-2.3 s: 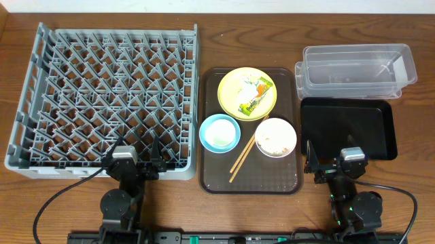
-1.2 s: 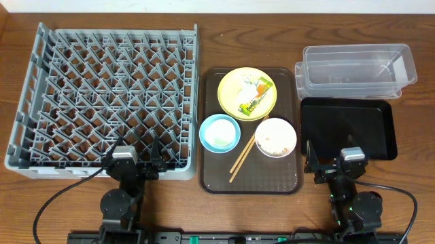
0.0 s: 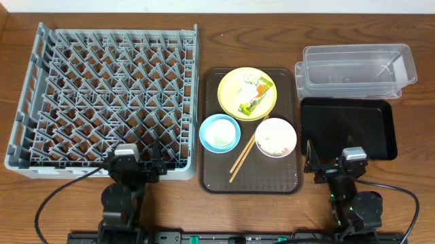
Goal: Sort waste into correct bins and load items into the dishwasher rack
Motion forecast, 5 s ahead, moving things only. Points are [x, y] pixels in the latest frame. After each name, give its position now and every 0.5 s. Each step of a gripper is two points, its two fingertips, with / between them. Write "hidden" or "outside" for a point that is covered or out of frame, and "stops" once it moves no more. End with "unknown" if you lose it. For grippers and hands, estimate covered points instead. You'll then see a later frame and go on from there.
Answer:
green and orange snack wrapper: [256, 96] [256, 96] [256, 96] [256, 96] [256, 96] [254, 96] [292, 51] [328, 68] [329, 73] hidden [328, 74]
robot's right gripper: [310, 141]/[347, 138] [312, 126]/[350, 121] [290, 99]/[323, 94] [264, 75]/[291, 72] [240, 96]/[265, 96] [251, 101]/[255, 101] [299, 55]/[299, 55] [344, 55]/[347, 57] [333, 52]/[351, 63] [260, 73]/[281, 72] [247, 101]/[257, 99]

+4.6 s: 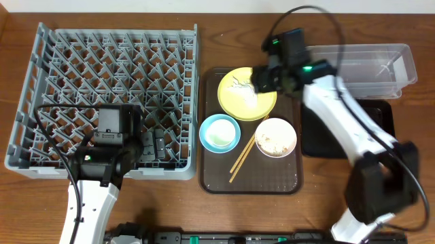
crumpled white napkin: [245, 91] [245, 91] [297, 59] [340, 46] [347, 72] [350, 76] stops
robot's right gripper: [251, 81]/[270, 79] [248, 101]/[254, 100] [283, 62]/[283, 62] [346, 53]/[352, 56] [332, 58]/[362, 70] [286, 92]/[315, 91] [243, 141]/[262, 132] [248, 153]/[263, 147] [253, 156]/[262, 152] [259, 150]/[259, 150] [258, 145]/[258, 145]

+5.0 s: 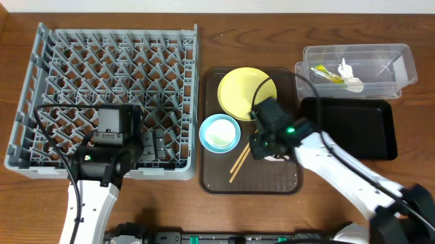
pinkish white bowl: [277, 140] [297, 118] [317, 117] [320, 119] [333, 119] [352, 118] [364, 121] [333, 114] [304, 106] [267, 89] [249, 96]
rice and food scraps: hidden [300, 123] [324, 125] [328, 131] [334, 138] [339, 135] [346, 132] [347, 132] stops
robot's right gripper: [258, 145]/[258, 145] [288, 114]/[288, 114] [315, 109]/[315, 109] [324, 110]/[324, 110] [343, 109]/[343, 109] [365, 110]/[365, 110] [383, 115]/[383, 115] [342, 107]/[342, 107] [305, 102]/[305, 102] [258, 94]/[258, 94] [239, 104]/[243, 102]

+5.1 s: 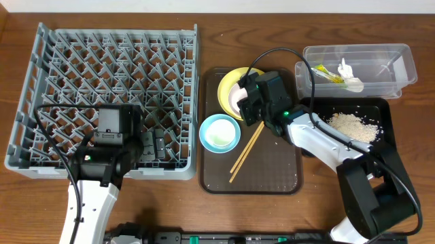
white cup: [220, 133] [220, 133] [222, 130] [232, 119] [243, 94] [228, 102] [230, 103] [229, 102] [228, 100] [228, 98] [214, 90]
robot's left gripper: [126, 144]/[160, 140] [126, 144]/[160, 140] [126, 144]/[160, 140] [130, 143]/[164, 138] [181, 111]/[203, 107] [224, 98]/[230, 94] [235, 104]/[238, 99] [235, 104]/[238, 98] [235, 104]/[238, 98] [238, 106]/[241, 102] [212, 89]/[217, 86]
robot's right gripper: [238, 104]/[245, 102] [238, 108]/[248, 103] [229, 132]/[235, 129] [241, 116]/[241, 116] [256, 91]/[256, 91] [236, 94]/[236, 94] [235, 96]/[235, 96] [235, 95]/[235, 95] [235, 92]/[235, 92] [235, 92]/[237, 89] [240, 104]/[244, 102]

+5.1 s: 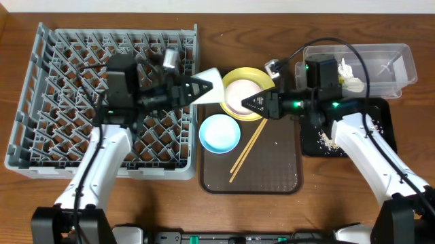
white cup: [207, 87] [149, 110] [128, 132] [131, 135] [132, 134] [133, 134] hidden [133, 134] stops
light blue bowl: [220, 134] [220, 134] [220, 134] [220, 134] [220, 134] [220, 134] [220, 134] [220, 134] [219, 134] [218, 127] [212, 99]
robot's left gripper: [202, 90]/[209, 85] [135, 117]/[151, 107] [115, 139]/[134, 127] [118, 144]/[141, 130] [113, 144]/[139, 129] [147, 121]/[179, 117] [212, 132]/[240, 143] [230, 144]/[245, 151] [234, 146]/[238, 148] [241, 145]/[241, 146] [226, 103]/[226, 104]
robot's right gripper: [244, 102]/[249, 101] [266, 115]/[274, 114] [278, 114]/[288, 112] [278, 114]/[290, 112] [280, 114]/[293, 112] [300, 111]/[322, 109] [309, 112]/[332, 113] stops

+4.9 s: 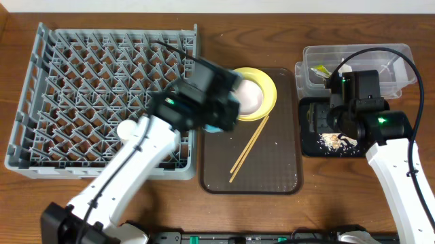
light blue bowl: [219, 110] [182, 54] [173, 22] [167, 33] [162, 42] [164, 44] [164, 49] [159, 53] [160, 56] stops
robot's left gripper: [237, 117]/[238, 117] [194, 52]/[195, 52] [173, 14]/[173, 14] [168, 28]/[168, 28] [160, 30]/[160, 29] [161, 32]/[161, 31] [161, 36]/[161, 36] [153, 43]/[152, 36] [153, 48]/[151, 32] [152, 60]/[154, 42] [136, 61]/[147, 43]

